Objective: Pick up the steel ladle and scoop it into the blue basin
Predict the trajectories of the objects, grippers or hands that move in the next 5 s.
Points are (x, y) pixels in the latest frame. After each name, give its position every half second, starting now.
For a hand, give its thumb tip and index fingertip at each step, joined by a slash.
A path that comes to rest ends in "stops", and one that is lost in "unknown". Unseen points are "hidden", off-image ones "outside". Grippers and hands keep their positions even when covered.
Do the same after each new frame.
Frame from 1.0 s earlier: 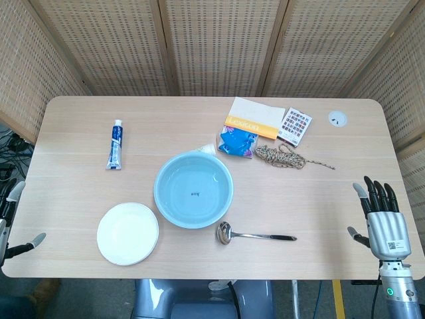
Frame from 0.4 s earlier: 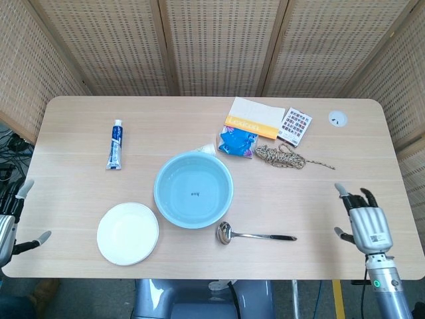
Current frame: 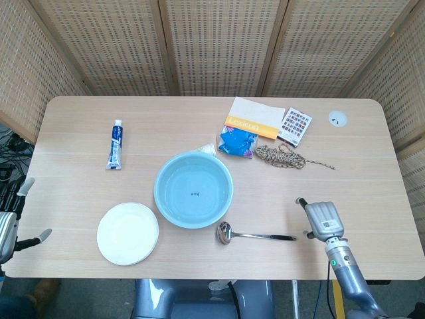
steel ladle: (254, 235) (254, 235) (254, 235) (254, 235) (254, 236) (256, 238) (260, 237) (265, 235) (260, 235) (244, 217) (229, 183)
left robot hand: (50, 230)/(33, 178) (52, 230)/(35, 178) (53, 231)/(37, 179) (53, 231)/(37, 179) (53, 231)/(38, 179) (54, 231)/(40, 180) (55, 231)/(41, 180) (56, 230)/(42, 179) (56, 230)/(42, 179) (56, 229)/(42, 178) (57, 224)/(40, 174)
right robot hand: (304, 233)/(297, 201) (285, 240)/(283, 221) (278, 242)/(276, 229) (275, 243)/(272, 232) (274, 243)/(272, 234) (277, 242)/(275, 234) (284, 241)/(280, 233) (290, 238)/(286, 230) (287, 235)/(282, 227) (272, 216)/(267, 209) (254, 183)/(250, 175)

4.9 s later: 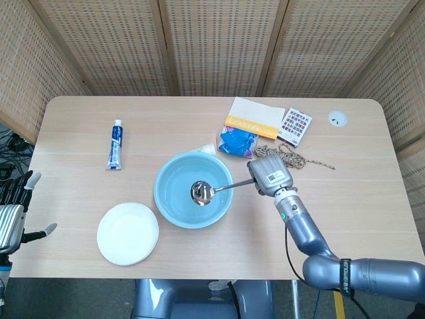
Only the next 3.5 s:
steel ladle: (231, 186) (222, 171) (222, 174) (221, 180) (223, 188) (229, 187) (228, 183) (228, 181)
left robot hand: (56, 224)/(40, 173) (57, 225)/(42, 174) (57, 224)/(42, 173) (57, 224)/(42, 173) (59, 224)/(45, 173) (61, 224)/(48, 174) stops
right robot hand: (258, 185)/(254, 178) (240, 171)/(236, 164) (232, 174)/(229, 167) (228, 181)/(224, 174) (233, 189)/(229, 182) (241, 186)/(237, 180) (242, 181)/(239, 175) (240, 177)/(238, 171)

